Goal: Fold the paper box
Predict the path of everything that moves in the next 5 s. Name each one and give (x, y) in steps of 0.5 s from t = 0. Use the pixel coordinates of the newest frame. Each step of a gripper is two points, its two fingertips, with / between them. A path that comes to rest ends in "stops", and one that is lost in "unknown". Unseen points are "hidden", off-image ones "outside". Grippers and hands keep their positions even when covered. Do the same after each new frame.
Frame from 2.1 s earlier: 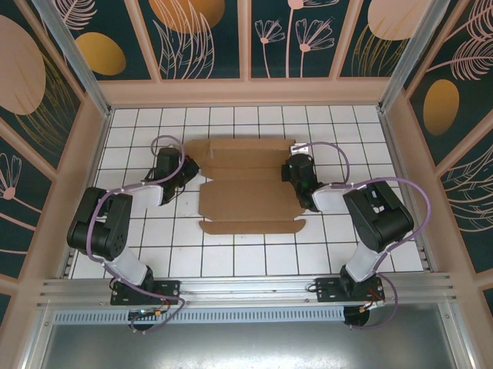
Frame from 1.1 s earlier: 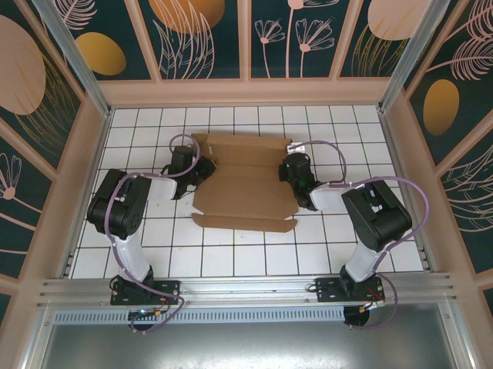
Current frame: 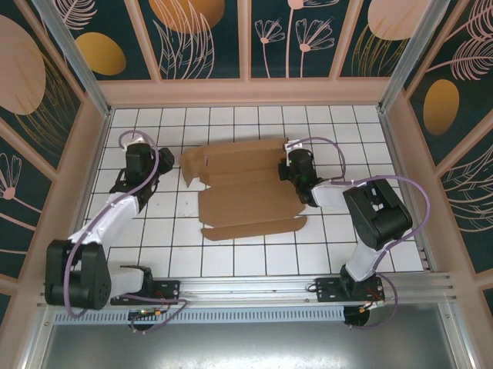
brown cardboard box: (246, 187) (247, 189) (250, 190) (254, 191) (254, 191) (254, 191) (254, 191) (255, 190) (250, 188) stops
robot's left gripper: (155, 159)/(166, 152) (172, 170)/(182, 165) (185, 174)/(195, 171) (193, 176)/(203, 175) (196, 175)/(205, 175) (202, 174)/(208, 175) (208, 173)/(209, 174) (209, 174)/(209, 174) (206, 174)/(211, 176) (193, 164)/(201, 167) (165, 167)/(167, 167)

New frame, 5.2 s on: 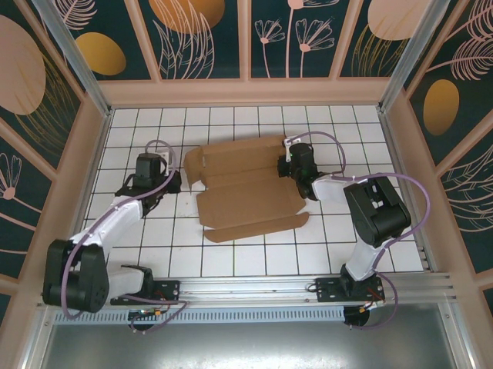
brown cardboard box: (247, 188) (247, 186) (247, 185) (247, 184) (242, 185) (236, 186) (238, 188) (242, 191) stops
robot's left gripper: (174, 177)/(177, 176) (193, 175)/(201, 176) (198, 170)/(208, 172) (196, 160)/(207, 162) (193, 157)/(194, 157) (193, 155)/(194, 155) (186, 163)/(199, 162) (191, 167)/(203, 166) (182, 148)/(200, 145) (192, 154)/(203, 150) (195, 150)/(203, 147)

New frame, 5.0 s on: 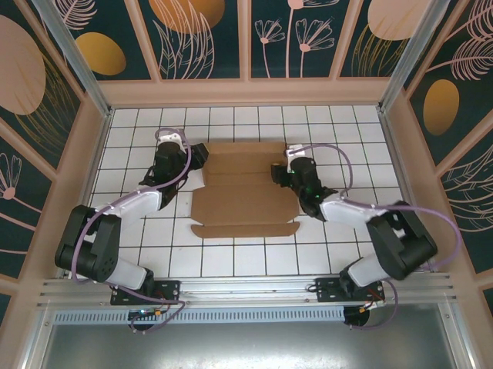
brown cardboard box: (245, 190) (247, 185) (250, 178) (253, 173) (242, 185) (234, 195) (242, 192) (236, 182) (221, 168) (224, 172) (227, 176)
robot's left gripper: (195, 150)/(203, 147) (194, 151)/(205, 147) (182, 134)/(197, 129) (174, 123)/(189, 117) (167, 131)/(182, 125) (190, 178)/(200, 171) (215, 152)/(223, 146) (180, 131)/(190, 123) (168, 151)/(179, 142) (168, 171)/(179, 163) (166, 174)/(177, 166)
robot's right gripper: (277, 164)/(294, 161) (264, 135)/(274, 131) (256, 147)/(259, 146) (270, 130)/(275, 130) (276, 171)/(283, 173) (257, 169)/(272, 163) (245, 160)/(255, 146) (253, 156)/(255, 154) (260, 166)/(262, 164) (262, 172)/(271, 165) (264, 174)/(265, 173)

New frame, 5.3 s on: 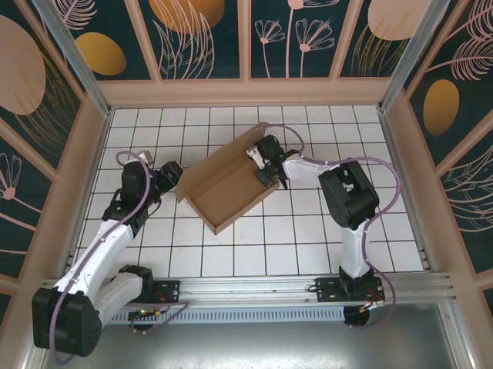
brown cardboard box: (229, 178) (230, 176) (237, 171) (238, 169) (243, 159) (251, 151) (252, 151) (251, 151) (250, 148) (249, 146) (240, 143)
robot's left gripper: (166, 174)/(177, 166) (163, 174)/(176, 165) (159, 162)/(174, 153) (160, 155)/(174, 146) (155, 153)/(171, 144) (168, 146)/(179, 139) (175, 139)/(193, 143) (181, 131)/(196, 141) (195, 127)/(205, 137) (202, 131)/(202, 132) (196, 129)/(196, 129)
robot's right gripper: (265, 174)/(266, 173) (270, 174)/(275, 171) (268, 159)/(283, 154) (268, 167)/(272, 165) (279, 162)/(280, 162) (285, 163)/(293, 163) (300, 143)/(315, 138) (299, 136)/(313, 124) (295, 128)/(304, 118) (292, 128)/(292, 128) (279, 131)/(280, 131)

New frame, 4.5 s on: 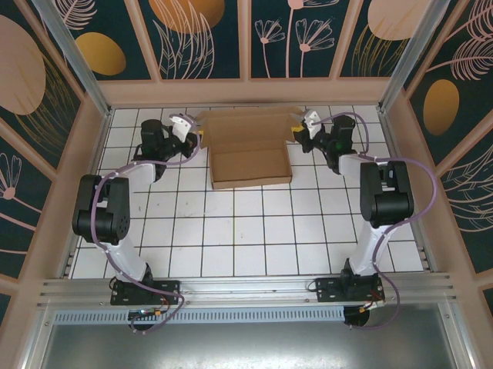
brown cardboard box: (250, 146) (241, 143) (237, 145) (237, 153) (235, 161) (229, 160) (229, 159) (230, 154) stops
robot's left gripper: (202, 132)/(202, 132) (195, 129)/(195, 129) (199, 131)/(201, 131) (197, 143)/(199, 143) (196, 156)/(198, 155) (197, 165)/(199, 165) (183, 161)/(192, 159) (173, 157)/(188, 158) (173, 147)/(186, 153) (171, 124)/(185, 134) (179, 123)/(188, 133)
robot's right gripper: (292, 128)/(292, 128) (280, 131)/(280, 131) (276, 130)/(276, 130) (276, 138)/(276, 138) (275, 148)/(275, 148) (270, 151)/(270, 151) (272, 149)/(272, 149) (277, 143)/(277, 143) (275, 144)/(281, 139) (277, 150)/(284, 140) (274, 141)/(278, 135)

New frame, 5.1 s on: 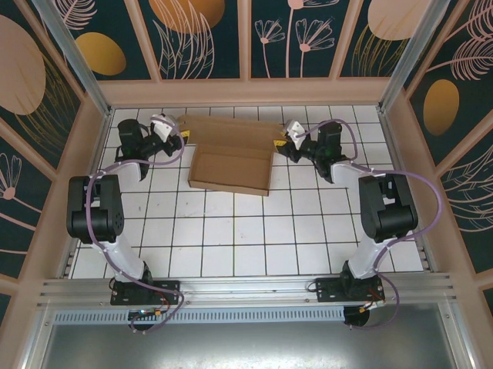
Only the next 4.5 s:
brown cardboard box: (231, 154) (233, 156) (234, 154) (235, 150) (236, 152) (236, 166) (236, 179) (235, 182) stops
robot's left gripper: (181, 123)/(188, 132) (184, 127)/(190, 135) (190, 134)/(190, 134) (192, 128)/(192, 128) (195, 138)/(195, 138) (195, 153)/(196, 152) (194, 161)/(194, 161) (193, 168)/(193, 168) stops
robot's right gripper: (274, 141)/(277, 137) (275, 140)/(276, 139) (277, 137)/(277, 137) (275, 128)/(275, 128) (276, 130)/(276, 130) (278, 147)/(279, 147) (277, 158)/(277, 158) (276, 167)/(278, 167) (274, 179)/(282, 178) (301, 174)/(308, 173)

